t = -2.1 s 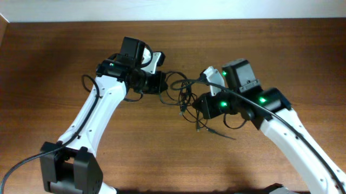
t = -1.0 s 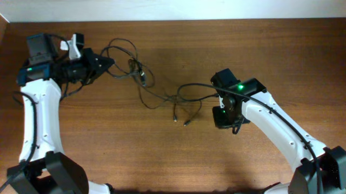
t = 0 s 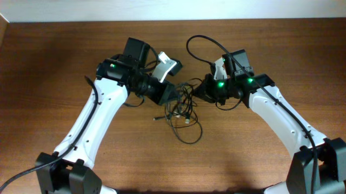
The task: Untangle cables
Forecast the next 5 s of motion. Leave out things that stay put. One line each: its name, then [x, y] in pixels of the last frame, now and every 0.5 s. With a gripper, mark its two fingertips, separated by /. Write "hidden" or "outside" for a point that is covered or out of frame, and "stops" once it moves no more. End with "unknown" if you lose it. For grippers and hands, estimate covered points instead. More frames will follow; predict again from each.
thick black USB cable: [184, 110] [178, 110] [183, 109] [187, 107] [189, 105] [162, 97] [141, 97] [137, 105] [136, 107] [136, 106] [144, 98]
thin black cable: [181, 105] [172, 103] [180, 102] [184, 100] [186, 98] [154, 88] [131, 88] [128, 98] [128, 100] [128, 99] [138, 99]
long thin black cable: [181, 109] [173, 107] [179, 107] [182, 105] [184, 103] [155, 95] [133, 94] [128, 102] [128, 104] [128, 103] [137, 102]
robot's left gripper: [179, 96]/[179, 96] [161, 90]/[161, 90] [180, 93]/[180, 93] [188, 92]/[188, 92] [192, 91]/[192, 91] [163, 83]/[163, 83] [119, 84]/[119, 84] [117, 87]/[131, 85] [125, 80]/[132, 78] [128, 81]/[133, 78] [131, 79]/[133, 78]
robot's right gripper: [193, 93]/[193, 93] [208, 104]/[209, 104] [195, 103]/[198, 105] [189, 94]/[203, 109] [184, 97]/[184, 97] [193, 99]/[193, 99] [199, 94]/[209, 91] [205, 98]/[219, 96] stops

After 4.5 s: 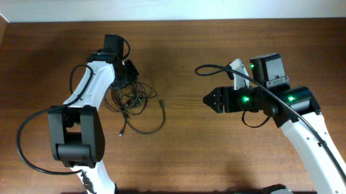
thick black USB cable: [136, 106] [144, 98] [151, 89] [155, 91] [157, 98] [176, 105] [191, 100] [205, 94] [204, 96] [203, 97] [201, 95]
thin black cable: [128, 99] [138, 99] [147, 98] [152, 105] [154, 114] [167, 124] [181, 119] [195, 114] [194, 115] [193, 115] [189, 112]
long thin black cable: [128, 103] [137, 102] [146, 101] [150, 106] [152, 116] [164, 125] [178, 120] [192, 115] [192, 116] [191, 116] [187, 112]
robot's left gripper: [128, 81]/[133, 78] [131, 79]/[133, 78] [150, 49]/[150, 49] [150, 47]/[150, 47] [155, 50]/[155, 50] [149, 56]/[158, 51] [135, 87]/[153, 83] [147, 100]/[169, 102] [166, 104]/[180, 114] [179, 107]/[179, 107] [177, 110]/[183, 113]
robot's right gripper: [205, 100]/[220, 99] [205, 100]/[220, 99] [201, 89]/[217, 86] [182, 94]/[191, 79] [154, 93]/[155, 92] [177, 87]/[177, 87] [185, 76]/[185, 76] [201, 64]/[201, 64] [202, 66]/[202, 65] stops

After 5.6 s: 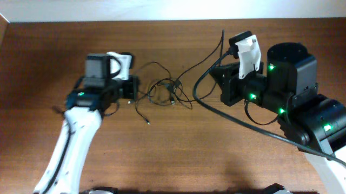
thick black USB cable: [192, 78] [198, 87] [204, 95] [200, 103] [209, 111] stops
thin black cable: [162, 93] [149, 100] [135, 106] [132, 108] stops
long thin black cable: [158, 89] [145, 94] [131, 100] stops
robot's left gripper: [135, 82]/[135, 82] [82, 101]/[82, 101] [80, 103]/[80, 103] [86, 105]/[86, 105] [87, 104]/[87, 104] stops
robot's right gripper: [214, 69]/[214, 69] [247, 62]/[247, 62] [280, 85]/[280, 85] [264, 90]/[264, 90] [232, 88]/[254, 91] [177, 110]/[190, 109] [168, 116]/[169, 116] [165, 111]/[172, 117] [170, 121]/[177, 126] [160, 125]/[171, 134] [166, 118]/[171, 129]

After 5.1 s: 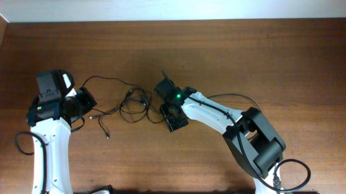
thick black USB cable: [211, 110] [212, 110] [216, 114] [219, 114] [226, 113] [231, 116] [228, 127] [257, 118] [291, 115] [286, 128] [278, 125]
robot's left gripper: [88, 102]/[88, 102] [89, 102]/[89, 102] [90, 102]/[90, 102] [90, 102]/[90, 102] [90, 102]/[90, 102] [90, 102]/[90, 102] [90, 102]/[90, 102] [90, 102]/[90, 102] [91, 103]/[91, 103] [96, 104]/[96, 104] [100, 101]/[100, 101]
robot's right gripper: [166, 117]/[171, 128] [170, 108]/[176, 121] [183, 129]/[185, 132] [191, 124]/[191, 124] [195, 105]/[195, 105] [234, 105]/[234, 105] [212, 126]/[228, 127] [232, 109]/[232, 109] [313, 103]/[313, 103] [283, 116]/[283, 116] [257, 107]/[280, 119]

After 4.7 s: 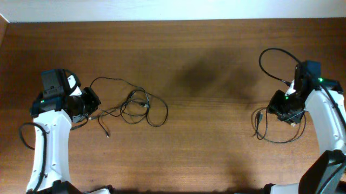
thin black cable: [131, 108] [131, 105] [130, 102] [130, 101] [131, 103] [132, 105] [132, 105] [132, 105] [134, 105] [136, 106] [138, 107]
long thin black cable: [134, 103] [129, 94] [123, 86] [121, 89] [130, 111] [147, 132] [155, 141] [154, 145] stops
robot's left gripper: [96, 104]/[96, 104] [105, 77]/[105, 77] [96, 45]/[96, 45] [99, 54]/[99, 54] [130, 92]/[130, 92] [153, 120]/[153, 120] [175, 147]/[177, 148] [151, 122]/[169, 123] [129, 107]/[149, 108] [130, 105]/[146, 109] [127, 104]/[143, 109]
robot's right gripper: [269, 111]/[277, 116] [237, 102]/[254, 111] [216, 110]/[232, 115] [181, 111]/[196, 110] [184, 111]/[201, 109] [200, 103]/[219, 106] [202, 103]/[222, 106] stops

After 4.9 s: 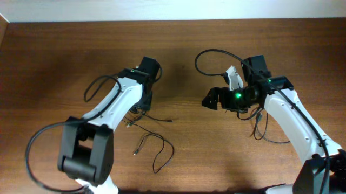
thin black cable: [138, 107] [138, 107] [143, 96] [145, 96] [146, 97] [148, 97] [151, 98] [146, 99] [140, 101] [138, 103] [138, 103]
long thin black cable: [153, 145] [153, 145] [153, 140] [156, 144] [158, 148] [160, 150] [160, 149] [160, 146] stops
robot's left gripper: [125, 102]/[142, 106] [128, 103]/[139, 106] [135, 90]/[135, 90] [128, 81]/[128, 81] [130, 81]/[130, 81] [135, 89]/[135, 89] [156, 89]/[156, 89] [156, 90]/[156, 90] [117, 97]/[117, 97] [110, 103]/[110, 103] [120, 93]/[120, 93]
robot's right gripper: [203, 103]/[223, 106] [205, 104]/[225, 107] [199, 108]/[219, 110] [191, 109]/[206, 108] [178, 121]/[192, 115] [159, 121]/[174, 112] [156, 119]/[175, 114] [165, 108]/[187, 105] [170, 111]/[192, 109] [164, 118]/[184, 114] [139, 117]/[146, 106]

